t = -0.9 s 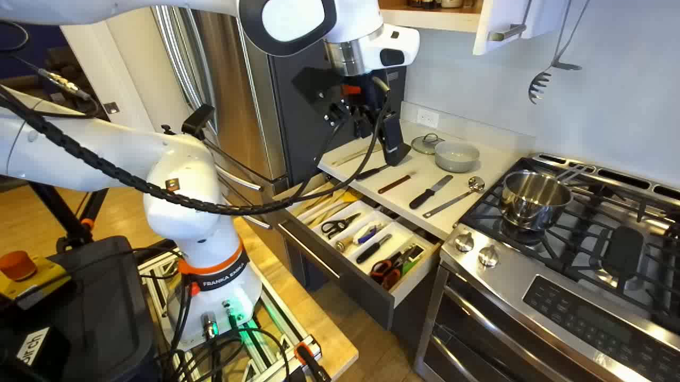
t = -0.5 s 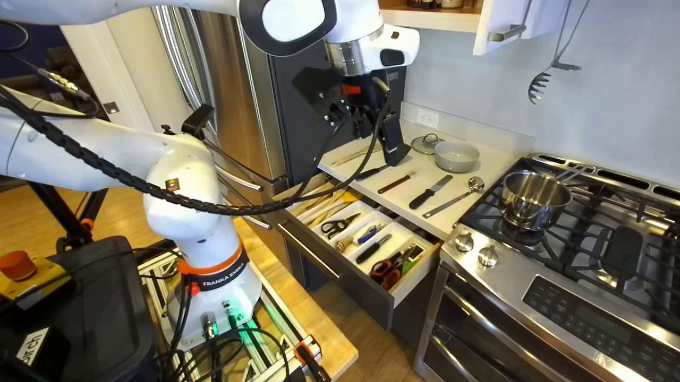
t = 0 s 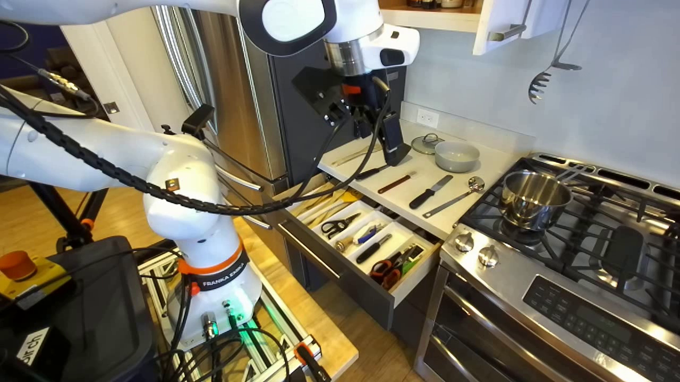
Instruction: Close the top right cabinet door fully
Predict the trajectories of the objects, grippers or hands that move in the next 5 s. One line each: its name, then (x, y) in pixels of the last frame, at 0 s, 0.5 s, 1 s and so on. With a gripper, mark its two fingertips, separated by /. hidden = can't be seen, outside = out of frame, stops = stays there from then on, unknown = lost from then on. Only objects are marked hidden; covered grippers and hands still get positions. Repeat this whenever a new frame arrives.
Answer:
white cabinet door with metal handle: (501, 22) (501, 22) (501, 22) (501, 22) (501, 22) (501, 22) (501, 22) (501, 22) (497, 22) (480, 21) (472, 19)
black robot gripper: (395, 161)/(361, 141) (401, 149)/(364, 133) (407, 137)/(367, 125) (415, 107)/(373, 99) (426, 64)/(381, 60) outside outside outside outside outside outside

